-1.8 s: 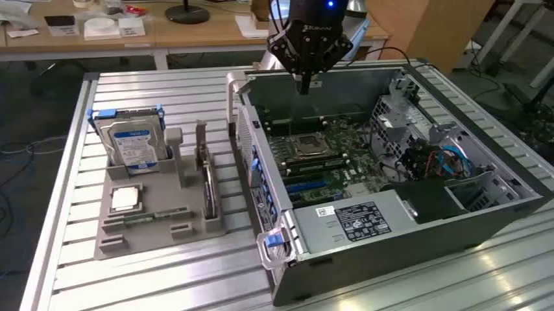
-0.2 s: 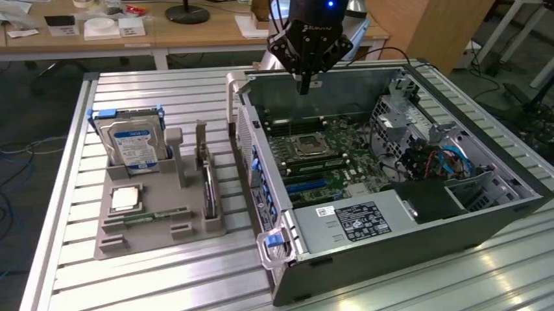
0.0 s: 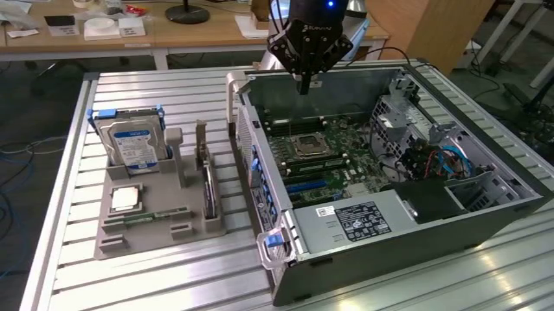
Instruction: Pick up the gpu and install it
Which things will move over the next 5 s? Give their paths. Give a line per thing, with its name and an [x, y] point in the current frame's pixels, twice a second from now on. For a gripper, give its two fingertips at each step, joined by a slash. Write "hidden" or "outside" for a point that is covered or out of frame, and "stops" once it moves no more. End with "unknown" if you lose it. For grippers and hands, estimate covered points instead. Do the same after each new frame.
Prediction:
gripper: [301, 91]/[301, 91] [300, 91]/[300, 91] [296, 92]/[296, 92] [293, 92]/[293, 92] [289, 92]/[289, 92] [286, 93]/[286, 93] [283, 93]/[282, 93] [280, 93]/[280, 93] [277, 94]/[277, 94] [274, 94]/[274, 94] [271, 94]/[270, 94]

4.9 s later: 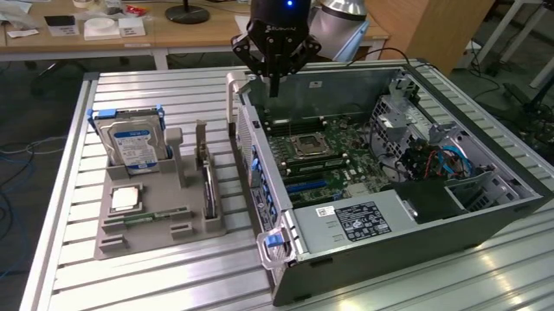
gripper: [271, 94]/[271, 94] [266, 95]/[266, 95] [260, 95]/[260, 95] [254, 96]/[254, 96] [250, 96]/[249, 96] [244, 97]/[243, 97] [238, 97]/[238, 97] [231, 98]/[230, 98] [223, 99]/[222, 99] [215, 100]/[215, 100] [209, 101]/[209, 101]

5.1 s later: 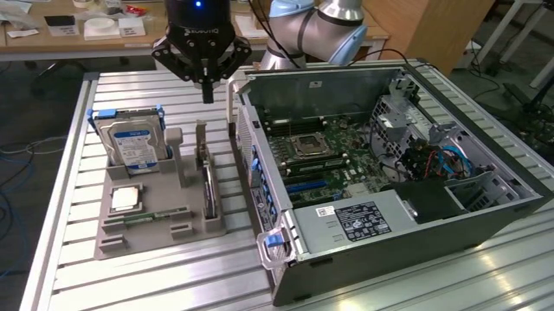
gripper: [208, 101]/[208, 101] [204, 101]/[204, 101] [200, 102]/[200, 102] [200, 102]/[199, 102] [200, 102]/[199, 102] [200, 105]/[200, 105] [200, 108]/[200, 108] [201, 110]/[200, 110] [201, 110]/[200, 110] [201, 112]/[200, 112] [201, 115]/[200, 115]

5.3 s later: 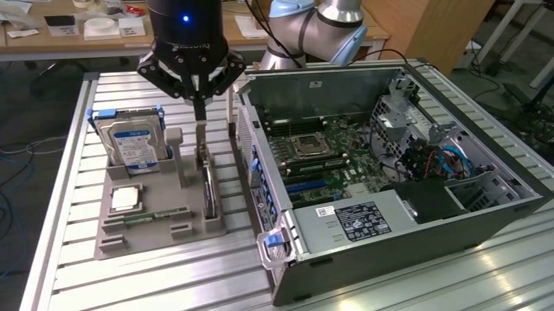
gripper: [201, 118]/[200, 118] [200, 120]/[200, 120] [201, 122]/[200, 122] [201, 124]/[200, 124] [201, 124]/[200, 124] [201, 124]/[200, 124] [201, 124]/[200, 124] [204, 124]/[197, 124] [213, 122]/[188, 124] stops

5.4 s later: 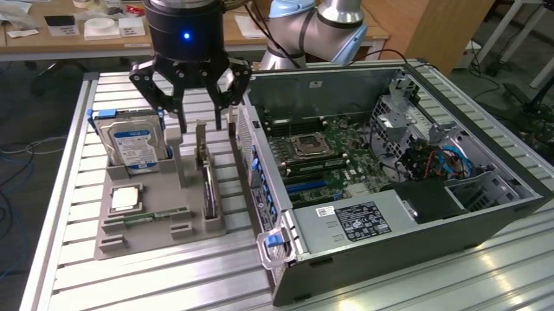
gripper: [216, 127]/[185, 130] [217, 132]/[186, 134] [217, 134]/[186, 136] [217, 134]/[186, 136] [217, 134]/[186, 136] [217, 135]/[187, 137] [217, 138]/[187, 141] [217, 142]/[188, 145] [218, 146]/[188, 148] stops

